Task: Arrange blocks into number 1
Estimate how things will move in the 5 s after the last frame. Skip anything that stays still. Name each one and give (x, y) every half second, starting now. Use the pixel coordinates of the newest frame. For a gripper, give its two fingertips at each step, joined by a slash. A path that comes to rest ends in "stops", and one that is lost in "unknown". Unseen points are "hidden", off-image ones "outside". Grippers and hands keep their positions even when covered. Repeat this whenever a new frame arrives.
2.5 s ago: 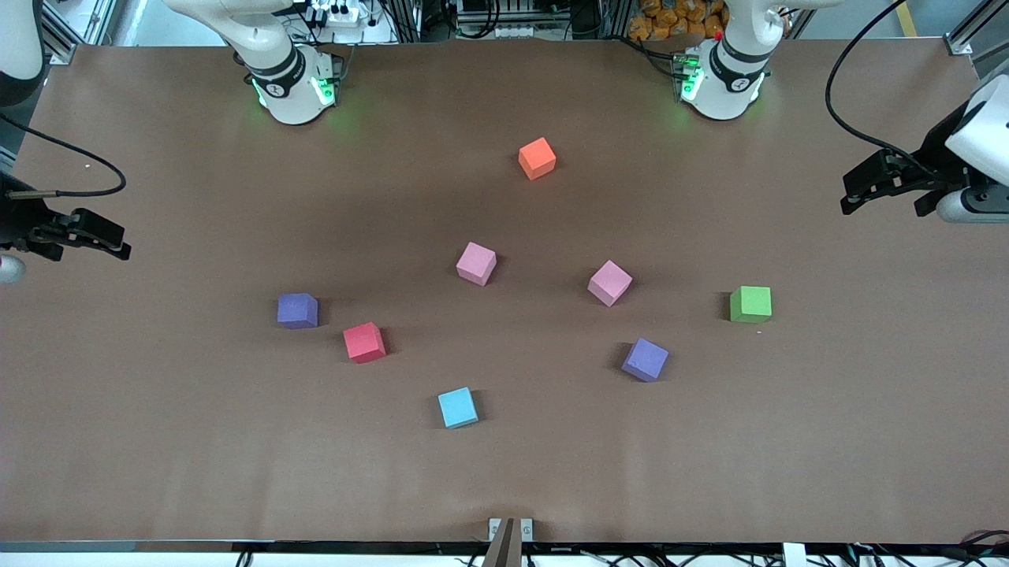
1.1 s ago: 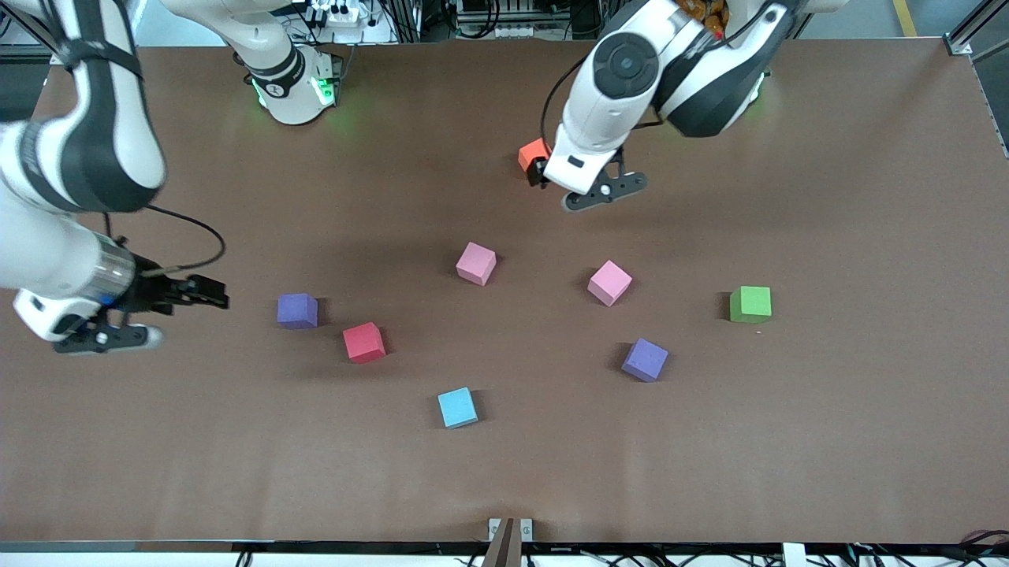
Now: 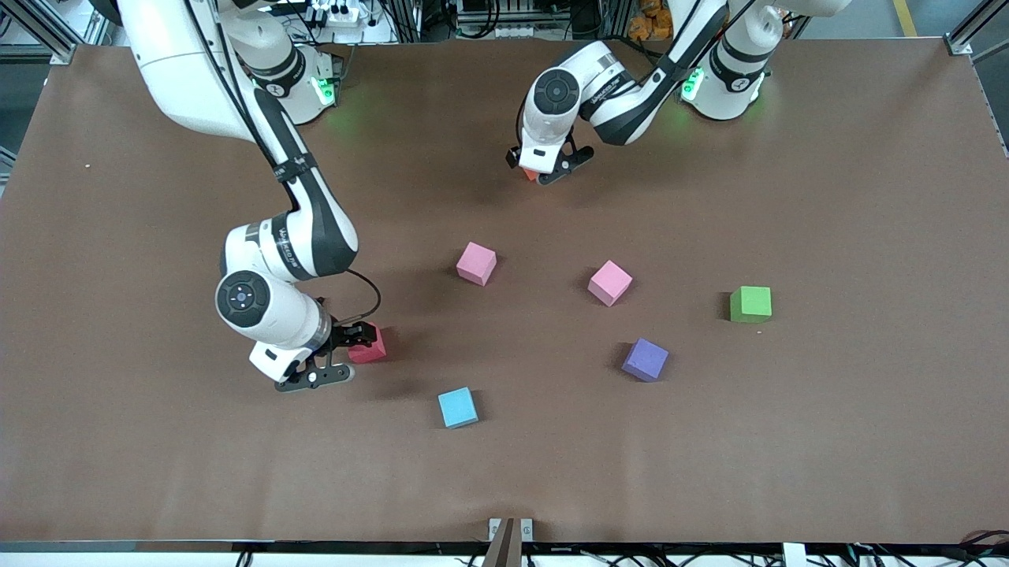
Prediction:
orange block: (538, 159) (536, 160) (529, 152) (522, 144) (516, 136) (515, 140) (515, 137) (515, 137) (515, 137) hidden hidden
red block: (364, 342) (366, 343) (364, 344) (362, 345) (360, 346) (333, 345) (318, 327) (367, 290) (416, 253) (453, 222) (479, 197)
robot's left gripper: (520, 163)/(552, 143) (521, 166)/(554, 150) (520, 160)/(544, 153) (507, 135)/(530, 133) (503, 130)/(527, 132) (502, 138)/(525, 138) (497, 145)/(533, 144) (495, 167)/(534, 161) (558, 231)/(599, 219) (601, 267)/(638, 249) (606, 292)/(641, 271)
robot's right gripper: (323, 352)/(367, 343) (332, 350)/(374, 341) (338, 351)/(380, 342) (339, 352)/(376, 345) (342, 351)/(369, 348) (318, 348)/(346, 347) (304, 328)/(333, 330) (310, 305)/(338, 308) (375, 261)/(404, 263) (463, 209)/(490, 209) (496, 168)/(521, 166)

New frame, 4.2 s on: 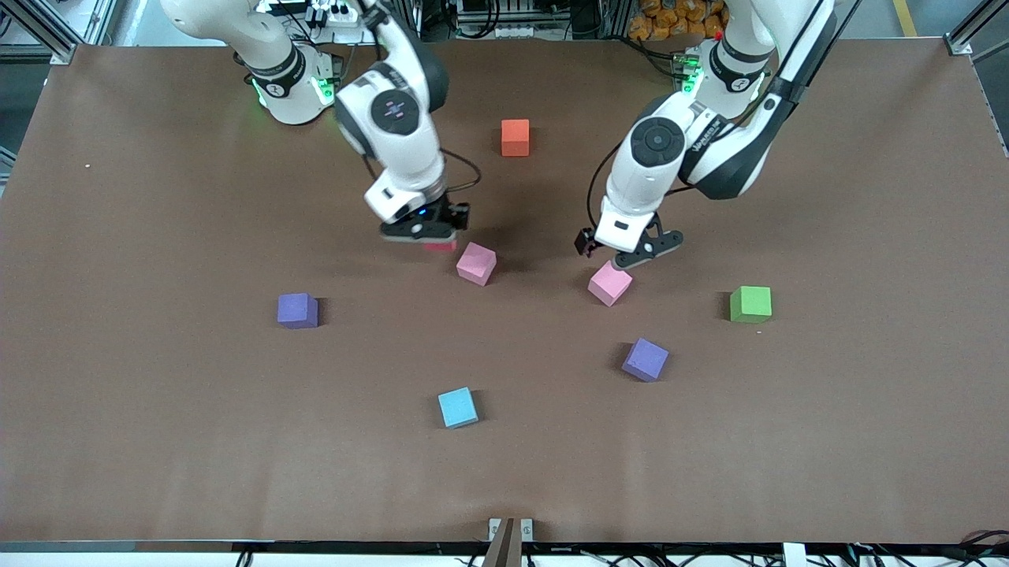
red block: (440, 235) (465, 210) (491, 185) (514, 162) (515, 164) (515, 165) (515, 164) (515, 164) (515, 164) (515, 164) hidden
pink block: (610, 282) (610, 282) (610, 282) (610, 282) (612, 282) (611, 282) (598, 281) (578, 275) (564, 268) hidden hidden
robot's left gripper: (587, 254)/(626, 238) (607, 283)/(643, 263) (604, 295)/(637, 272) (601, 293)/(632, 269) (600, 292)/(631, 268) (603, 289)/(623, 274) (587, 287)/(609, 275) (566, 275)/(590, 270) (543, 256)/(567, 255) (523, 238)/(548, 237) (509, 220)/(533, 217)
robot's right gripper: (423, 235)/(451, 236) (483, 185)/(509, 184) (500, 162)/(525, 160) (501, 163)/(525, 161) (501, 162)/(535, 160) (455, 179)/(495, 183) (356, 241)/(399, 247) (294, 273)/(338, 279) (268, 300)/(312, 296) (276, 307)/(318, 302) (258, 312)/(300, 306)

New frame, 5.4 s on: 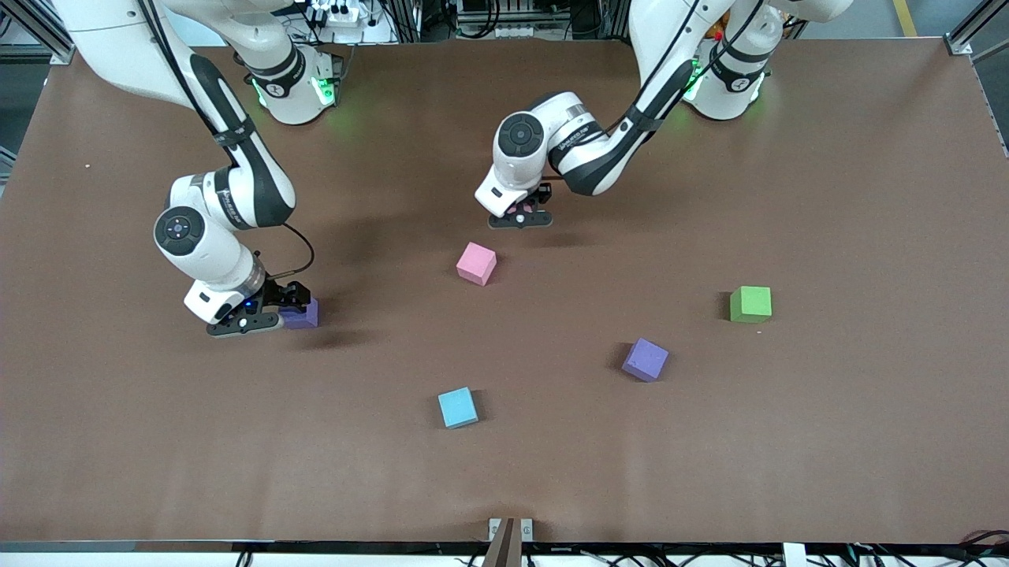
purple block: (298, 310) (298, 310) (299, 312) (309, 315) (362, 282) (416, 249) (478, 205) (507, 208) (517, 210) stops
robot's left gripper: (503, 206)/(526, 205) (498, 188)/(521, 188) (501, 186)/(524, 185) (499, 185)/(528, 185) (496, 203)/(536, 200) (557, 254)/(599, 241) (620, 304)/(657, 282) (634, 326)/(671, 302) (624, 328)/(664, 308) (625, 335)/(667, 314) (611, 333)/(654, 314)
robot's right gripper: (261, 316)/(302, 309) (274, 316)/(314, 309) (281, 318)/(307, 314) (284, 319)/(309, 319) (308, 299)/(333, 303) (392, 252)/(418, 254) (467, 200)/(492, 198) (495, 210)/(520, 208) (506, 209)/(529, 207) (507, 206)/(531, 204) (498, 206)/(536, 205)

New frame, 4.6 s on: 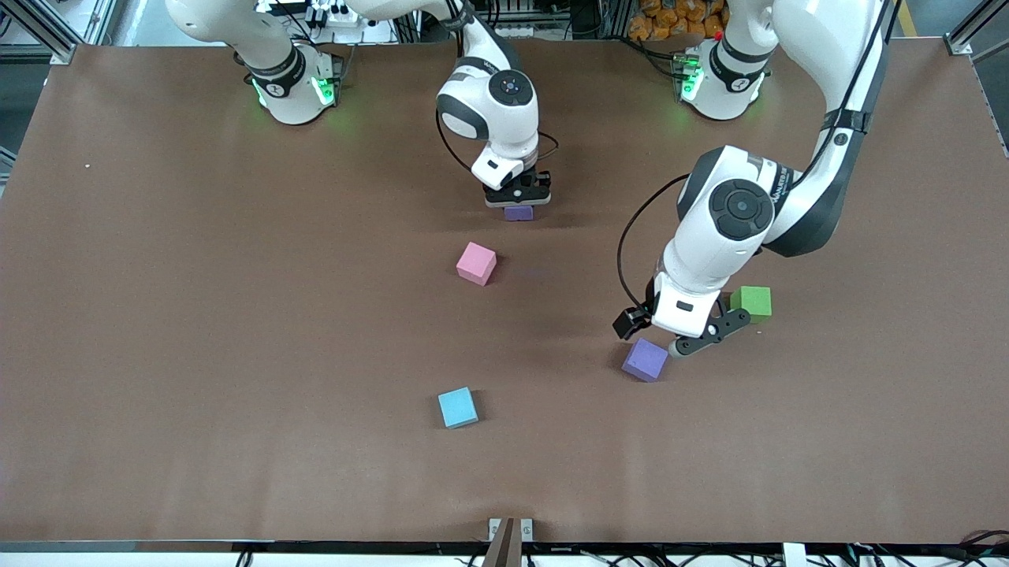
pink block: (476, 263) (476, 263) (476, 263) (476, 263) (476, 263) (476, 263) (476, 263) (480, 263) (493, 262) (507, 262) (514, 255)
robot's left gripper: (626, 336)/(667, 316) (597, 326)/(642, 312) (556, 305)/(605, 312) (483, 282)/(523, 302) (462, 261)/(496, 285) (456, 253)/(490, 276) (456, 250)/(490, 272) (462, 258)/(484, 270) (471, 272)/(496, 279) (495, 272)/(519, 272) (497, 255)/(520, 255)
robot's right gripper: (506, 205)/(531, 203) (494, 209)/(534, 209) (427, 230)/(468, 238) (373, 243)/(412, 258) (341, 259)/(377, 279) (311, 272)/(350, 288) (306, 276)/(347, 286) (294, 284)/(337, 289) (294, 289)/(333, 292) (242, 291)/(289, 297) (169, 270)/(224, 279)

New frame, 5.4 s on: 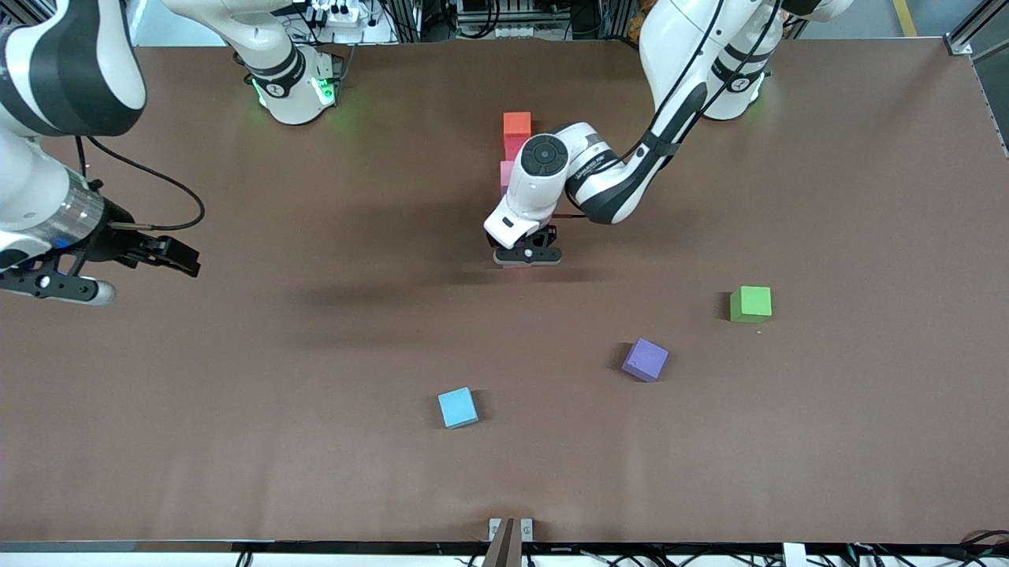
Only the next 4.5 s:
robot's left gripper: (503, 252)/(526, 252) (502, 246)/(524, 246) (499, 244)/(528, 244) (491, 249)/(533, 250) (538, 258)/(586, 254) (635, 258)/(691, 252) (734, 257)/(797, 250) (807, 239)/(872, 232) (840, 217)/(904, 208) (835, 212)/(902, 209)
robot's right gripper: (139, 263)/(195, 271) (112, 242)/(169, 248) (90, 229)/(151, 235) stops

